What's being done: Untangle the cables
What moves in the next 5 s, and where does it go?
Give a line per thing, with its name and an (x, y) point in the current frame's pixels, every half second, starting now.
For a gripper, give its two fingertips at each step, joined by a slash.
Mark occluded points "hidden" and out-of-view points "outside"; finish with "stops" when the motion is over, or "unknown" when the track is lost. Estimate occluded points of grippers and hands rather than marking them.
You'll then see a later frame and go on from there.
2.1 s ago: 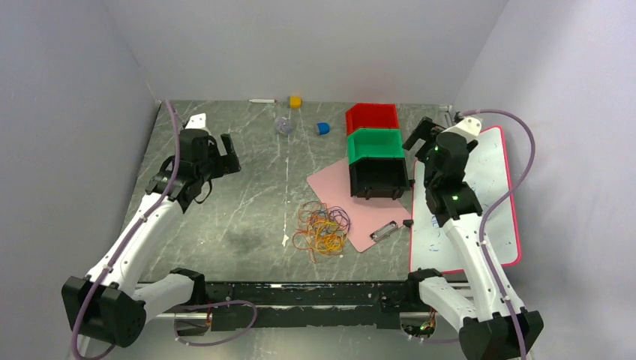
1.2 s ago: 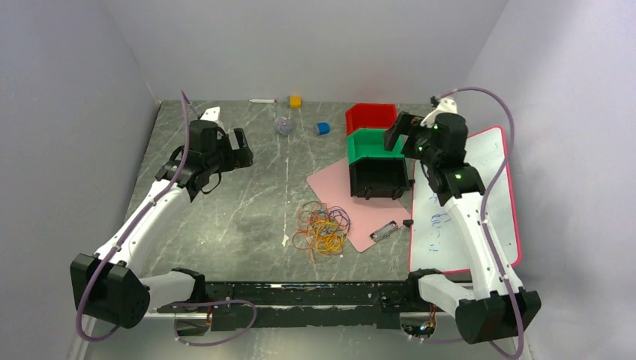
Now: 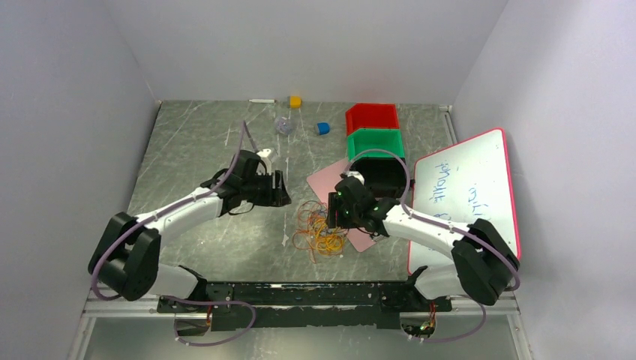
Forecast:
orange cable: (311, 225) (316, 225) (317, 224) (319, 224) (319, 224) (315, 222) (300, 200) (288, 177) (289, 180) (293, 183) (310, 179)
robot's left gripper: (277, 200)/(290, 201) (295, 213)/(302, 215) (297, 221)/(305, 224) (297, 231)/(309, 236) (301, 238)/(308, 241) (299, 235)/(299, 235) (278, 200)/(278, 200) (273, 173)/(274, 173) (281, 178)/(281, 178) (283, 181)/(284, 181) (280, 183)/(286, 186)
robot's right gripper: (327, 222)/(343, 221) (335, 225)/(344, 226) (334, 224)/(343, 225) (334, 224)/(343, 225) (333, 224)/(342, 225) (332, 224)/(343, 225) (321, 209)/(340, 207) (312, 176)/(334, 172) (299, 179)/(311, 172) (297, 183)/(302, 181) (310, 176)/(310, 176)

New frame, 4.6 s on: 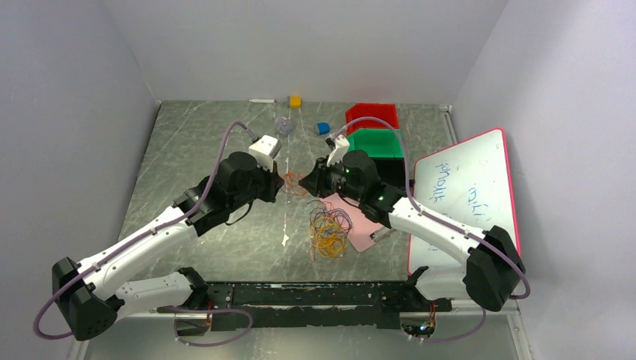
orange cable: (294, 183) (315, 178) (344, 169) (370, 164) (380, 169) (384, 167) (392, 170) (390, 172) (384, 171) (381, 175) (377, 180)
robot's left gripper: (284, 181)/(284, 181) (277, 184)/(287, 187) (268, 189)/(282, 191) (273, 195)/(286, 197) (274, 197)/(287, 199) (277, 199)/(289, 201) (279, 199)/(291, 202) stops
robot's right gripper: (299, 182)/(302, 181) (315, 172)/(315, 172) (348, 148)/(348, 148) (384, 140)/(384, 140) (387, 159)/(387, 159) (394, 157)/(394, 157) (403, 148)/(403, 148) (403, 147)/(403, 147) (394, 158)/(394, 158) (391, 171)/(391, 171) (386, 180)/(387, 180)

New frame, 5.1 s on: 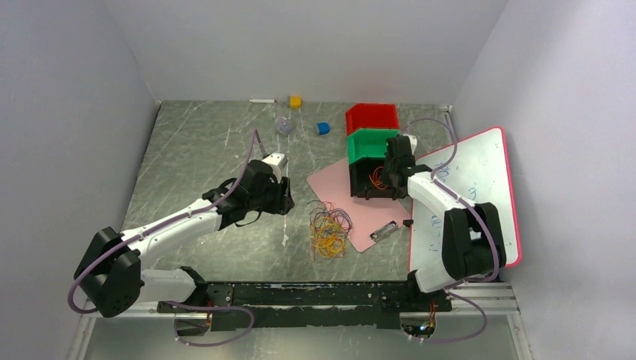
robot's right gripper: (386, 178)/(388, 178) (386, 162)/(399, 166) (387, 156)/(399, 160) (380, 161)/(397, 166) (372, 169)/(387, 176) (379, 161)/(391, 170) (382, 158)/(391, 167) (386, 159)/(394, 164) (377, 172)/(381, 174) (373, 156)/(386, 159) (376, 143)/(389, 150)

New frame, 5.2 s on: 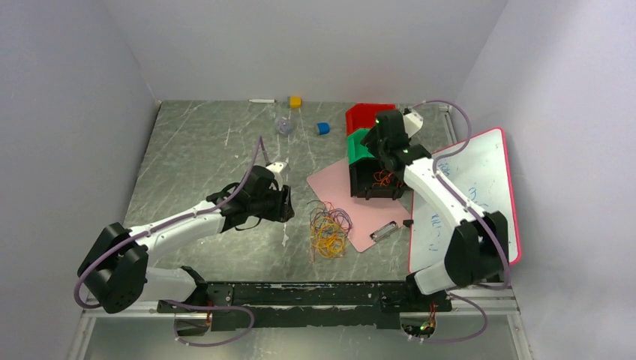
orange cable: (388, 179) (388, 179) (388, 179) (389, 178) (393, 178) hidden hidden hidden hidden hidden (320, 158)
joined red, green and black bins: (377, 151) (377, 151) (377, 151) (375, 151) (370, 154) (354, 153) (331, 146) (289, 159) (283, 162) stops
robot's left gripper: (282, 211)/(293, 213) (281, 210)/(292, 212) (279, 210)/(290, 213) (279, 210)/(290, 213) (280, 209)/(290, 212) (280, 208)/(291, 211) (275, 199)/(286, 201) (259, 193)/(271, 194) (256, 197)/(269, 198) (257, 198)/(270, 199) (263, 200)/(276, 202)
robot's right gripper: (366, 139)/(379, 150) (369, 145)/(379, 162) (373, 153)/(383, 170) (374, 158)/(380, 167) (377, 161)/(382, 168) (379, 153)/(384, 158) (350, 147)/(356, 149) (302, 153)/(309, 153) (297, 158)/(303, 157) (299, 160)/(308, 160) (305, 147)/(321, 147)

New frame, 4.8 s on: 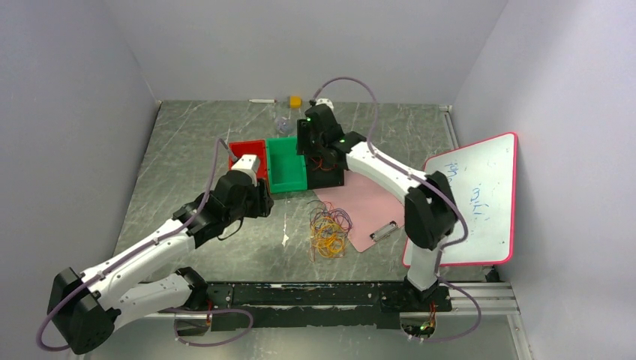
orange cable: (326, 220) (326, 220) (326, 220) (326, 220) (328, 217) (333, 202) (339, 167) (336, 142) (325, 151) (322, 160) (322, 159)
yellow cables: (328, 237) (328, 237) (328, 237) (328, 237) (328, 238) (326, 239) (325, 239) (324, 240) (314, 246) (309, 249) (309, 250)
purple and dark cables: (332, 219) (332, 219) (332, 219) (333, 220) (334, 220) (335, 220) (335, 219) (332, 220) (319, 223) (313, 225) (313, 226)
robot's left gripper: (259, 200)/(272, 201) (287, 205)/(298, 208) (305, 219)/(314, 222) (306, 221)/(316, 224) (306, 224)/(318, 228) (315, 224)/(319, 225) (316, 223)/(319, 224) (317, 224)/(318, 224) (296, 235)/(296, 235) (283, 225)/(291, 226) (280, 223)/(289, 225)
robot's right gripper: (298, 147)/(312, 147) (328, 172)/(344, 173) (327, 204)/(338, 203) (327, 208)/(332, 207) (328, 205)/(328, 205) (331, 192)/(331, 192) (354, 145)/(354, 145) (366, 108)/(366, 108) (335, 124)/(335, 124) (325, 137)/(325, 137) (330, 136)/(330, 136)

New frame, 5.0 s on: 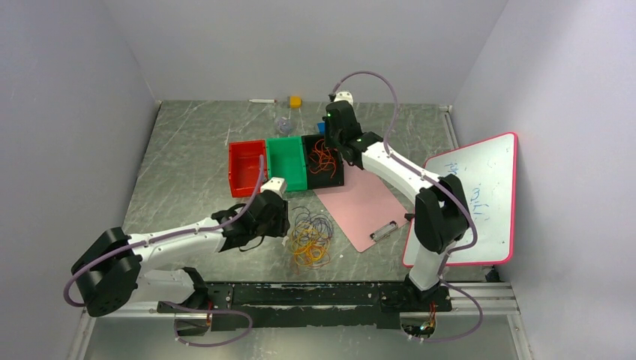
yellow cables: (309, 250) (309, 250) (309, 250) (309, 250) (309, 250) (309, 250) (309, 250) (307, 248) (302, 243) (299, 238) (301, 235)
purple and dark cables: (313, 226) (313, 226) (313, 226) (313, 226) (313, 226) (313, 226) (313, 226) (311, 224) (306, 222) (302, 219) (303, 217)
robot's left gripper: (280, 223)/(289, 225) (281, 222)/(290, 224) (282, 222)/(292, 224) (280, 218)/(295, 221) (281, 216)/(295, 219) (285, 222)/(297, 226) (290, 229)/(302, 233) (297, 231)/(300, 231) (284, 225)/(284, 225) stops
robot's right gripper: (329, 135)/(329, 135) (322, 133)/(322, 133) (317, 160)/(317, 160) (313, 157)/(322, 155) (322, 143)/(337, 141) (332, 186)/(346, 185) (326, 229)/(340, 227) (322, 245)/(335, 242) (318, 246)/(328, 242) (313, 244)/(320, 241) (317, 229)/(317, 229)

